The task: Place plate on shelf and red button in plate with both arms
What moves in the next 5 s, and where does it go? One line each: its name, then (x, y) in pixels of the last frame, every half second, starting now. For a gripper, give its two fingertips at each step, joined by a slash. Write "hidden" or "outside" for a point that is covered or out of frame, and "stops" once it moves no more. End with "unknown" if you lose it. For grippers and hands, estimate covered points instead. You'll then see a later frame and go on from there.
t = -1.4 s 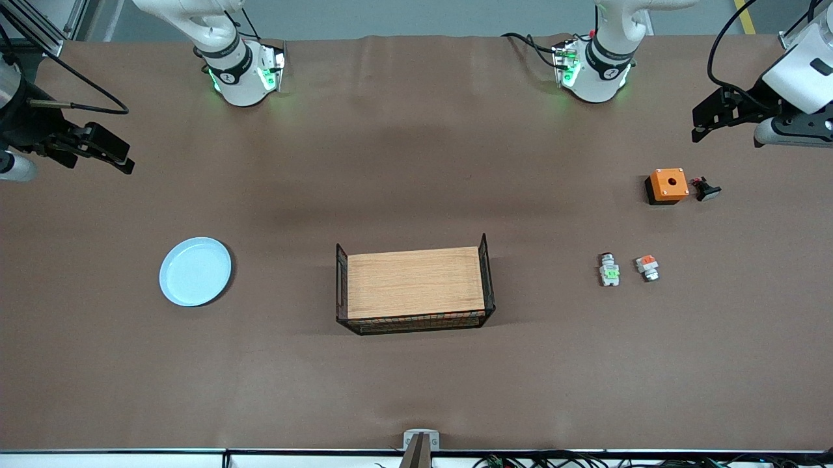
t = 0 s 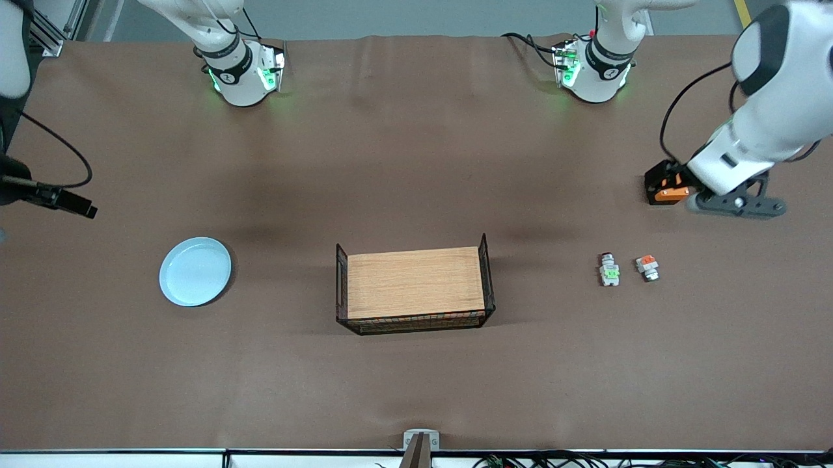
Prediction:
light blue plate: (195, 272) (195, 272) (195, 272) (195, 272) (195, 272) (195, 272) (195, 272) (195, 273) (192, 269) (189, 235) (224, 218)
red button with white-green body: (609, 269) (609, 269) (609, 269) (609, 269) (609, 269) (609, 269) (610, 269) (628, 270) (638, 267) (630, 273) (607, 268)
robot's left gripper: (650, 195)/(697, 199) (624, 240)/(665, 244) (611, 260)/(648, 263) (602, 269)/(637, 273) (596, 272)/(631, 276) (590, 271)/(623, 274) (601, 276)/(616, 277) (620, 276)/(636, 277) (641, 278)/(656, 272) (631, 288)/(641, 274) (619, 286)/(620, 268)
robot's right gripper: (47, 202)/(92, 213) (49, 238)/(88, 244) (87, 256)/(122, 261) (109, 267)/(142, 271) (136, 271)/(166, 275) (152, 271)/(172, 274) (160, 270)/(170, 272) (164, 271)/(165, 272) (162, 270)/(163, 270) (138, 233)/(139, 233) (182, 169)/(184, 170)

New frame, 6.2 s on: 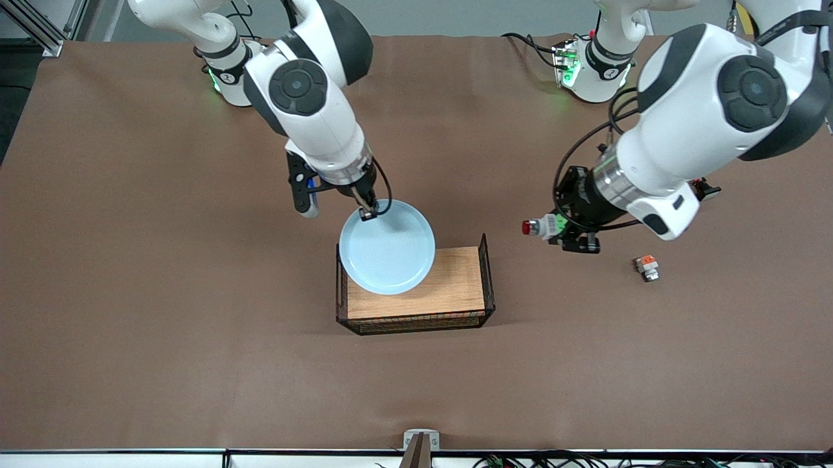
light blue plate: (387, 247) (403, 263) (406, 275) stops
red button with white-green body: (544, 226) (507, 224) (489, 232) (476, 243) (461, 252) (442, 260) (422, 267) (420, 270) stops
robot's left gripper: (553, 241)/(550, 220) (511, 237)/(510, 216) (499, 246)/(497, 226) (488, 257)/(486, 237) (467, 263)/(466, 244) (437, 271)/(437, 254) (426, 278)/(426, 262) (425, 280)/(426, 264) (424, 288)/(427, 256) (465, 271)/(477, 231) (557, 260)/(585, 224)
robot's right gripper: (374, 205)/(374, 207) (393, 225)/(394, 226) (395, 238)/(395, 239) (390, 236)/(393, 247) (379, 215)/(388, 252) (323, 181)/(342, 220) (172, 148)/(210, 181) (89, 145)/(133, 164) (60, 154)/(112, 164) (43, 155)/(98, 162) (45, 155)/(100, 162)

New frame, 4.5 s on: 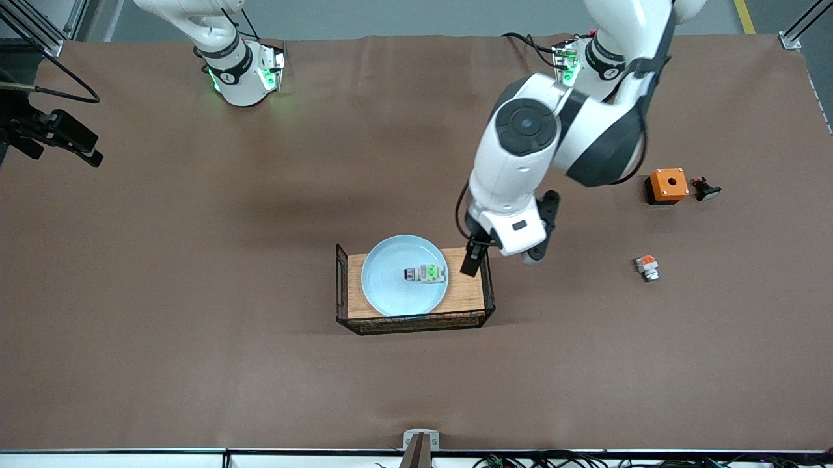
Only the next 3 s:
robot's left gripper: (467, 269)/(481, 229) (564, 260)/(593, 224) (678, 239)/(726, 228) (702, 206)/(756, 204) (702, 159)/(756, 160) (698, 151)/(754, 153) (700, 146)/(757, 148)

